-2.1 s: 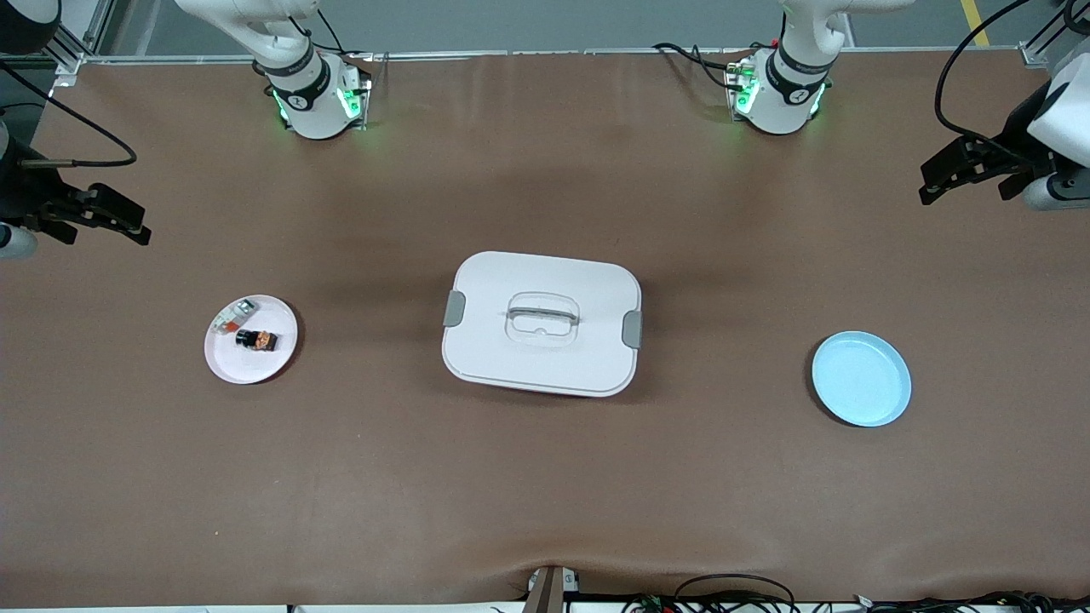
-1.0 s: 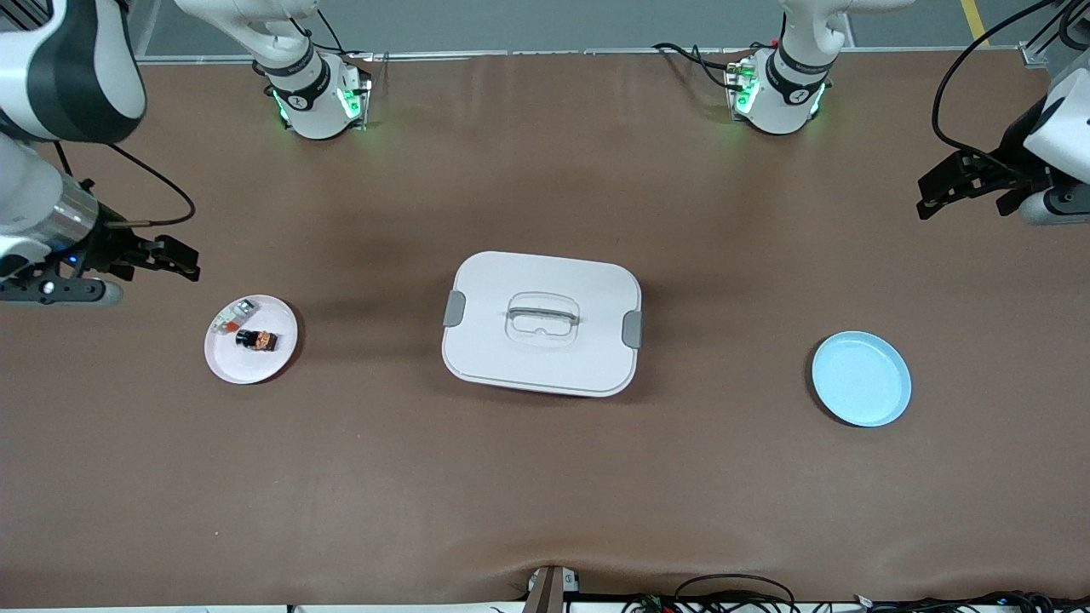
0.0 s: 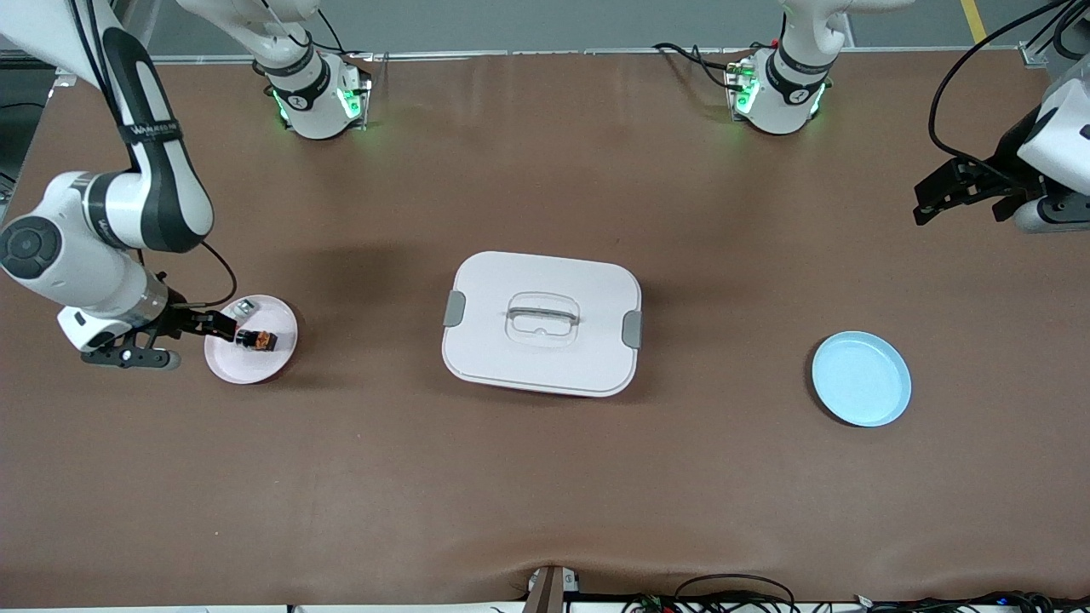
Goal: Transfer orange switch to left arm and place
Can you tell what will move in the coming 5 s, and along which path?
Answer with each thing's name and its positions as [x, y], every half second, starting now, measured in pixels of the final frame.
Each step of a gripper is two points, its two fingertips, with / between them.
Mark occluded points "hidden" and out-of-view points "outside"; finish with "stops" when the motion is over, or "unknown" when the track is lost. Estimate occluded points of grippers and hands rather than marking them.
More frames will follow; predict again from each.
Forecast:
robot's left gripper: [921, 218]/[993, 215] [919, 221]/[991, 218] [923, 218]/[995, 215] [922, 219]/[994, 216] [922, 221]/[994, 218] [919, 224]/[991, 221] [917, 224]/[989, 221] [910, 223]/[982, 221] [890, 226]/[961, 226] [890, 228]/[962, 228] [892, 235]/[963, 235]
robot's right gripper: [180, 333]/[229, 336] [200, 343]/[247, 347] [210, 345]/[255, 349] [215, 348]/[260, 352] [223, 338]/[267, 341] [227, 334]/[270, 337] [229, 333]/[272, 336] [233, 333]/[275, 337] stops

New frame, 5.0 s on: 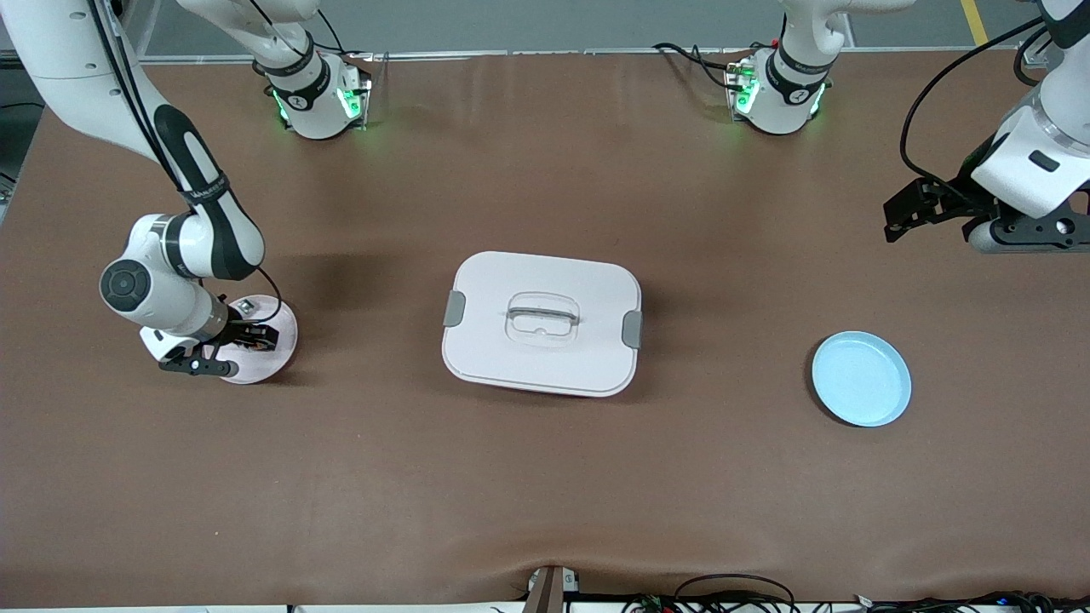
black and orange switch: [257, 341] [255, 325] [273, 288] [340, 259] [456, 224] [534, 217] [599, 219] [611, 216] [616, 211] stops
robot's left gripper: [891, 235]/[963, 235] [894, 235]/[965, 235] [896, 230]/[967, 230] [884, 211]/[952, 213] [826, 206]/[879, 212] [762, 190]/[807, 201] [714, 182]/[754, 196] [668, 183]/[698, 195] [640, 197]/[670, 209] [616, 206]/[646, 217] [616, 213]/[630, 218]
robot's right gripper: [239, 339]/[271, 342] [230, 322]/[264, 325] [240, 280]/[279, 287] [309, 245]/[348, 259] [437, 194]/[471, 216] [537, 195]/[564, 223] [594, 195]/[616, 227] [623, 189]/[642, 222] stops

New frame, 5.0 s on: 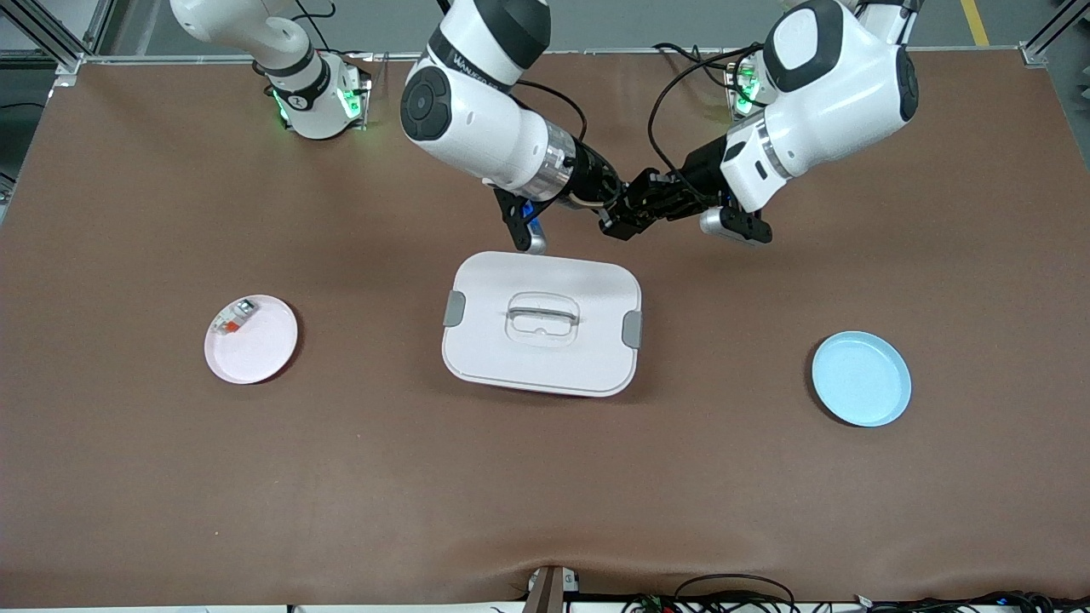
black and orange switch: [620, 208] [620, 208] [661, 220] [701, 232] [742, 244] [782, 252] [821, 260] [860, 268] [858, 295] [855, 321] [856, 339]
robot's left gripper: [616, 213]/[630, 218] [617, 214]/[631, 218] [636, 226]/[650, 231] [663, 242]/[678, 246] [729, 263]/[747, 266] [782, 272]/[802, 275] [824, 277]/[845, 282] [851, 285]/[873, 292] [839, 293]/[859, 300] [850, 315]/[869, 324] [863, 339]/[876, 354]
robot's right gripper: [625, 190]/[644, 224] [625, 191]/[644, 224] [620, 186]/[645, 231] [579, 186]/[607, 232] [481, 196]/[523, 231] [388, 217]/[439, 238] [284, 237]/[340, 243] [186, 262]/[244, 263] [138, 263]/[194, 268] [118, 267]/[176, 271] [107, 272]/[167, 277]

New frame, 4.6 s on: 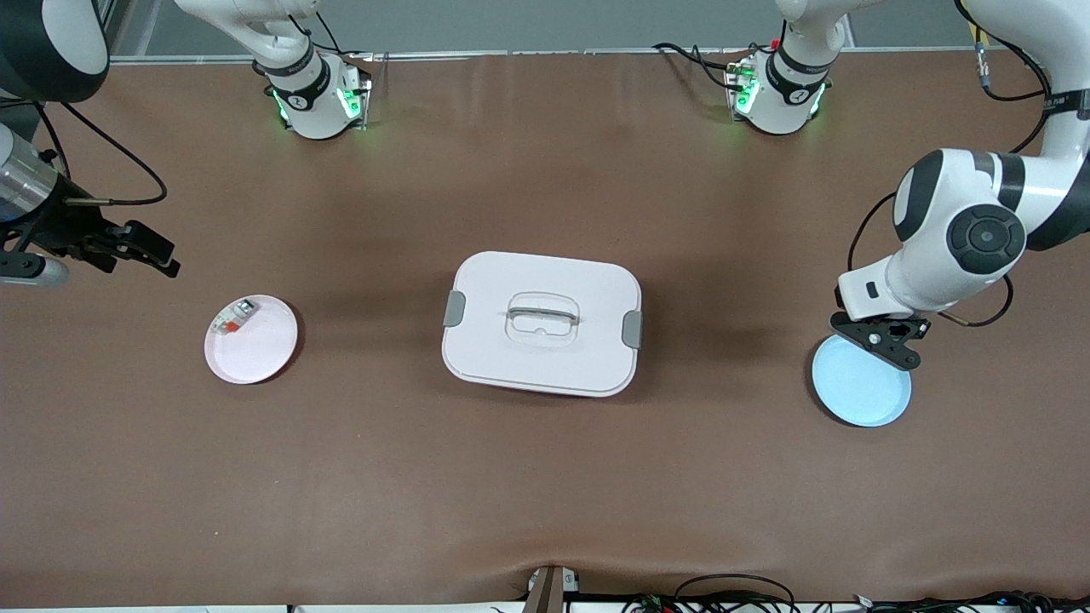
black and orange switch: [855, 324] [856, 340] [856, 357] [856, 366] [855, 368] stops
robot's left gripper: [851, 317]/[869, 327] [865, 342]/[877, 357] [861, 366]/[867, 382] [867, 368]/[872, 385] [858, 368]/[863, 385] [852, 367]/[858, 389] [862, 366]/[882, 411] [884, 358]/[927, 399] [900, 357]/[960, 381] [911, 339]/[974, 342] [923, 307]/[991, 299]

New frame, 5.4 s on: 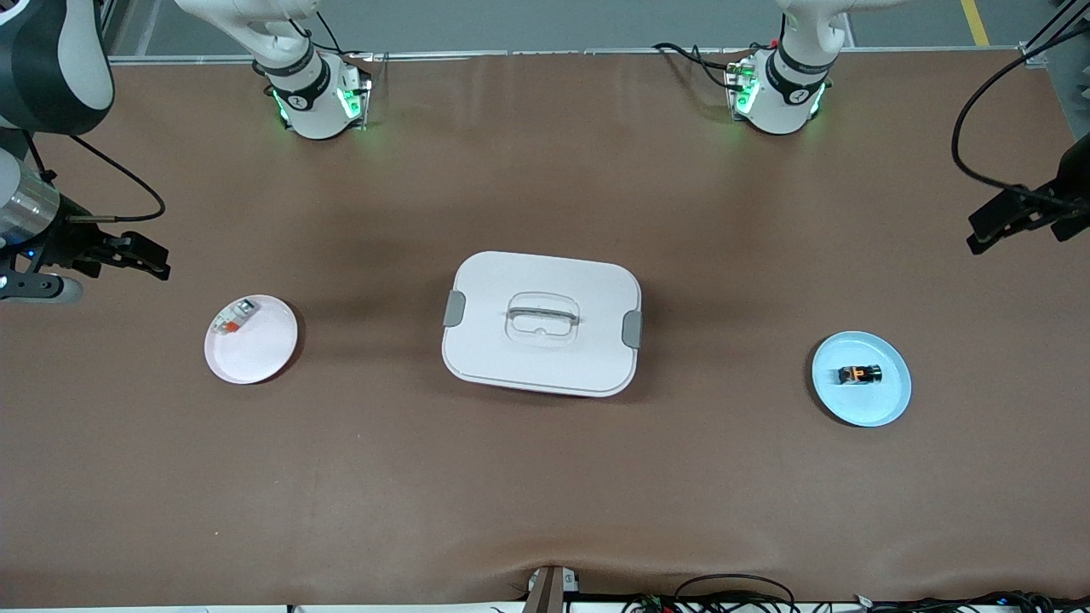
robot's left gripper: [975, 249]/[1052, 237] [983, 224]/[1059, 219] [978, 205]/[1055, 201] [978, 187]/[1056, 182] [970, 185]/[1047, 181] [957, 185]/[1033, 183] [949, 185]/[1025, 183] [934, 187]/[1009, 186] [931, 189]/[1005, 188] [939, 186]/[1014, 185] [942, 185]/[1017, 184]
robot's right gripper: [101, 272]/[165, 274] [103, 272]/[167, 274] [107, 272]/[171, 274] [107, 272]/[171, 273] [108, 272]/[172, 273] [116, 274]/[180, 274] [129, 277]/[192, 276] [127, 277]/[191, 276] [123, 277]/[186, 276] [110, 279]/[175, 279] [106, 279]/[171, 279]

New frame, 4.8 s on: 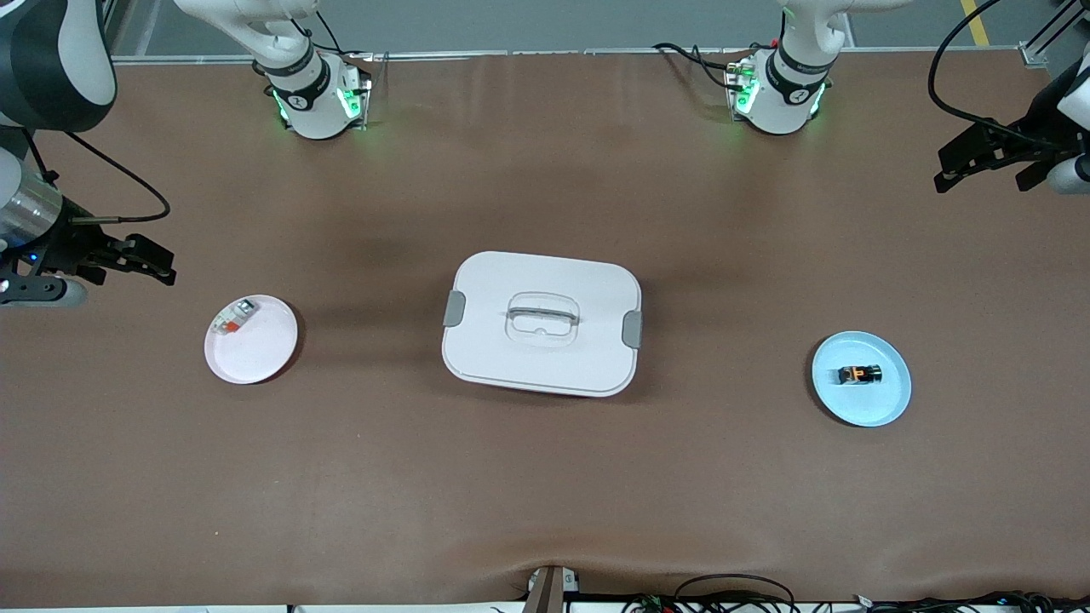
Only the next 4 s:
robot's right gripper: [106, 279]/[171, 279] [103, 279]/[168, 279] [87, 247]/[149, 237] [73, 238]/[135, 230] [42, 234]/[112, 231] [72, 227]/[139, 229] [92, 237]/[159, 240] [92, 234]/[159, 236] [95, 229]/[162, 232]

